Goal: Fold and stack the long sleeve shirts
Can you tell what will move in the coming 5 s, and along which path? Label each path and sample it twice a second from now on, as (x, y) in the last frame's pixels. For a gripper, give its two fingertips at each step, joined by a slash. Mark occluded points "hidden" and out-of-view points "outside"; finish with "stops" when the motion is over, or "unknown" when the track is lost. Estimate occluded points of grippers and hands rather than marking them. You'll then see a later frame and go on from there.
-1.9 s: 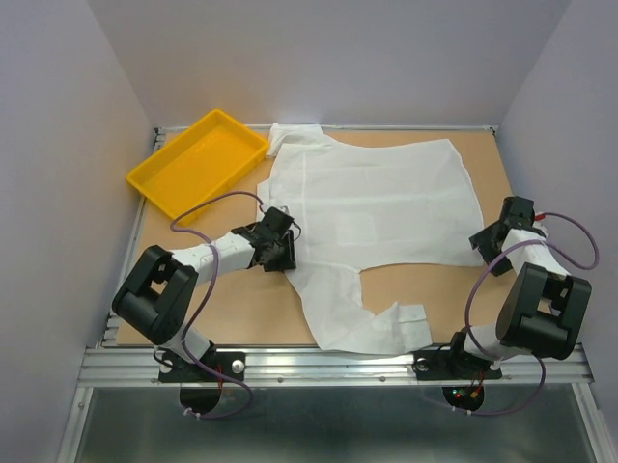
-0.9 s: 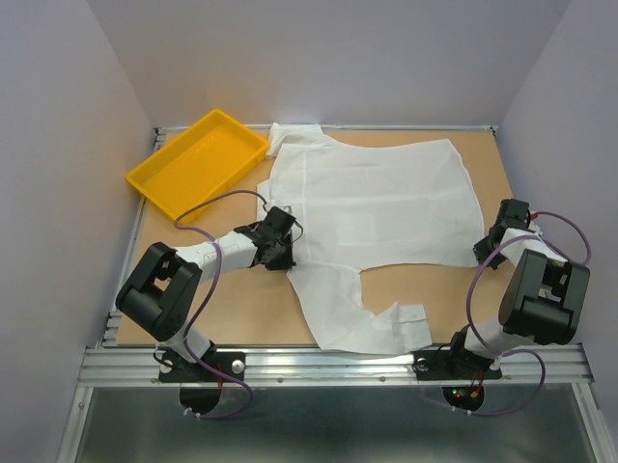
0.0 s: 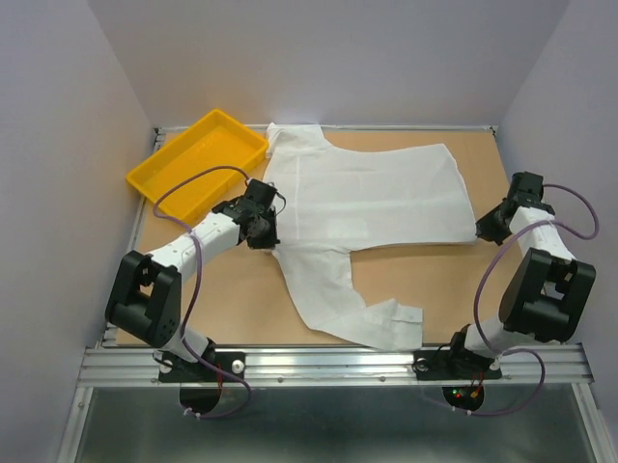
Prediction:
robot's left gripper: (273, 246)/(273, 246) (275, 231)/(275, 231) (274, 235)/(274, 235) (274, 232)/(274, 232) (270, 242)/(270, 242) (263, 240)/(272, 238) (254, 231)/(277, 224) (238, 226)/(261, 218) (230, 230)/(253, 221) (229, 235)/(251, 226) (228, 237)/(251, 228)
robot's right gripper: (482, 235)/(482, 235) (474, 221)/(474, 221) (468, 221)/(468, 221) (466, 216)/(466, 217) (465, 213)/(466, 214) (454, 203)/(470, 215) (432, 184)/(454, 194) (331, 282)/(349, 269) (332, 329)/(345, 309) (333, 333)/(341, 317) (337, 288)/(337, 288)

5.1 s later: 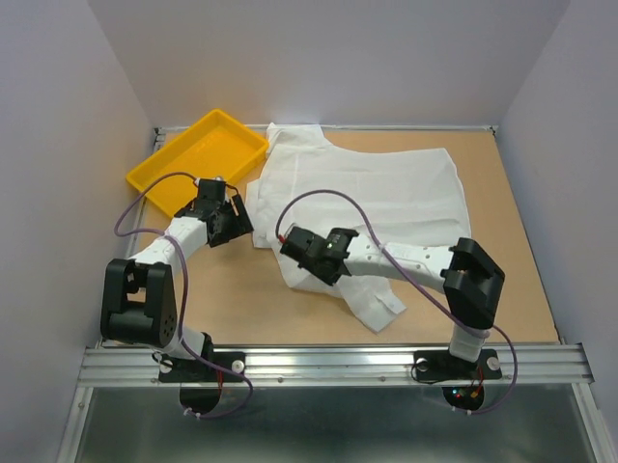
white long sleeve shirt: (353, 212) (354, 199) (355, 194) (355, 194) (355, 194) (355, 194) (355, 194) (355, 194) (355, 196) (353, 201) (351, 203)
robot's left gripper: (229, 239)/(251, 230) (234, 245)/(255, 237) (238, 248)/(259, 240) (242, 244)/(261, 236) (250, 244)/(259, 240) (250, 246)/(256, 243) (247, 248)/(262, 243) (270, 241)/(273, 240) (269, 242)/(272, 240) (262, 251)/(266, 250) (258, 257)/(262, 255)
robot's right gripper: (336, 268)/(336, 268) (335, 208)/(335, 208) (335, 169)/(335, 169) (328, 170)/(328, 169) (321, 160)/(322, 159) (313, 152)/(329, 143) (356, 162)/(379, 158) (414, 203)/(417, 205) (436, 226)/(437, 228) (417, 208)/(424, 213) (355, 190)/(368, 197)

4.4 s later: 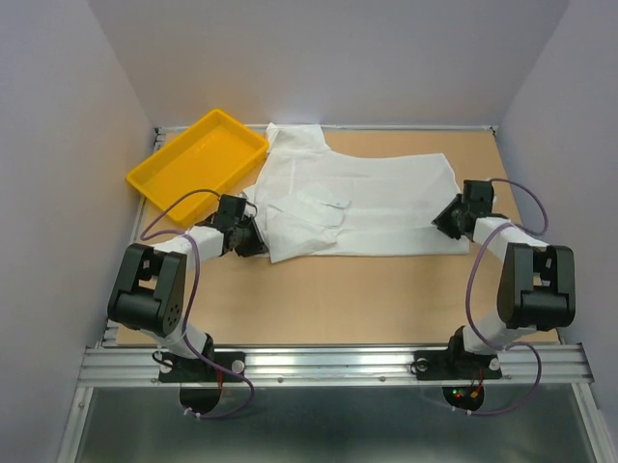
robot's right gripper: (432, 221)/(436, 225) (362, 182)/(375, 188) (342, 205)/(353, 212) (335, 202)/(344, 208) (336, 203)/(336, 203) (325, 134)/(325, 134) (317, 99)/(317, 99) (315, 128)/(315, 128) (338, 164)/(338, 164) (370, 203)/(370, 203) (398, 217)/(398, 217)

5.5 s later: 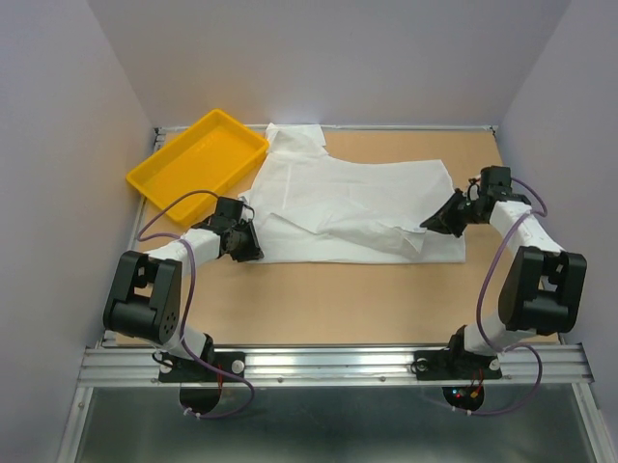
robot's left gripper: (257, 257)/(262, 255) (256, 257)/(261, 255) (256, 257)/(261, 255) (255, 257)/(260, 256) (255, 257)/(260, 256) (254, 258)/(260, 255) (249, 259)/(264, 254) (252, 225)/(271, 218) (295, 230)/(302, 227) (284, 231)/(290, 228) (269, 220)/(278, 216)
robot's right gripper: (420, 225)/(420, 225) (434, 227)/(435, 228) (432, 212)/(432, 212) (432, 209)/(432, 209) (432, 190)/(433, 190) (437, 202)/(438, 202) (433, 199)/(446, 207) (403, 182)/(420, 192) (374, 211)/(385, 221) (395, 220)/(405, 230) (336, 181)/(345, 187)

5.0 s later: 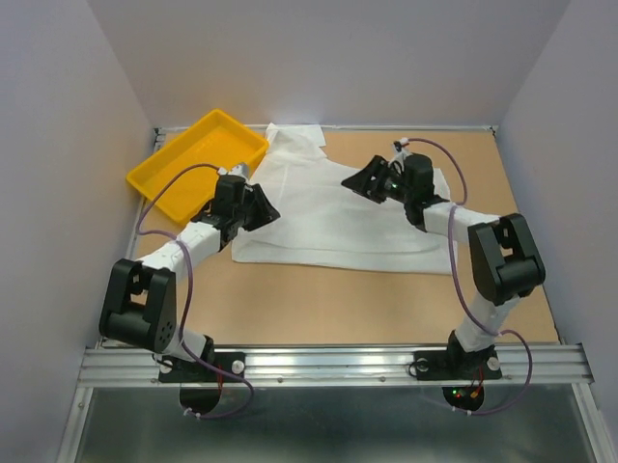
white long sleeve shirt: (342, 210) (342, 210) (342, 210) (342, 210) (341, 215) (340, 226) (337, 240) (335, 254) stops
robot's left gripper: (269, 219)/(279, 215) (262, 240)/(265, 238) (254, 242)/(262, 237) (242, 236)/(258, 229) (265, 228)/(282, 226) (262, 255)/(280, 253) (260, 300)/(279, 297) (236, 225)/(261, 217) (237, 197)/(259, 193) (243, 200)/(263, 196) (245, 200)/(262, 197)
robot's right gripper: (342, 182)/(352, 188) (293, 210)/(303, 215) (327, 193)/(336, 199) (347, 217)/(360, 220) (385, 228)/(400, 230) (392, 261)/(408, 263) (401, 293)/(419, 297) (408, 224)/(427, 227) (433, 202)/(447, 209) (427, 200)/(440, 205) (426, 195)/(436, 198)

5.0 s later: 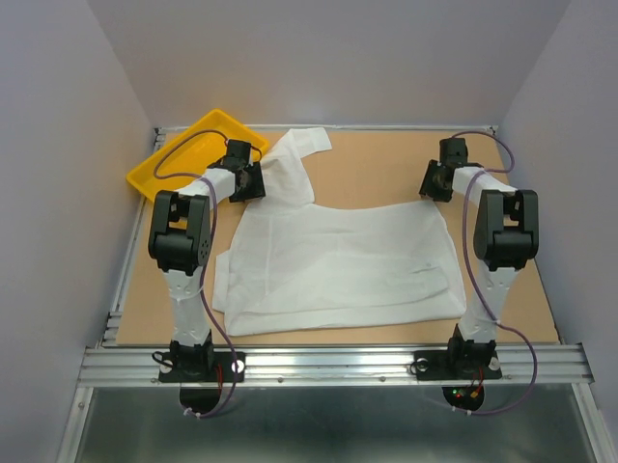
white long sleeve shirt: (334, 257) (334, 257) (334, 257) (335, 253) (335, 253) (334, 255) (333, 259) (332, 264) (331, 269) stops
robot's left gripper: (245, 200)/(262, 197) (245, 200)/(262, 197) (254, 200)/(256, 199) (255, 200)/(255, 200) (252, 192)/(252, 192) (246, 203)/(246, 203) (243, 225)/(243, 225) (239, 235)/(239, 235) (244, 243)/(244, 243) (233, 251)/(262, 245) (250, 226)/(278, 222)
robot's right gripper: (425, 195)/(436, 199) (427, 197)/(430, 198) (429, 198)/(429, 198) (433, 188)/(433, 188) (437, 188)/(437, 188) (441, 202)/(441, 202) (442, 223)/(442, 223) (449, 225)/(449, 225) (448, 239)/(448, 239) (441, 239)/(451, 244) (434, 216)/(444, 221)

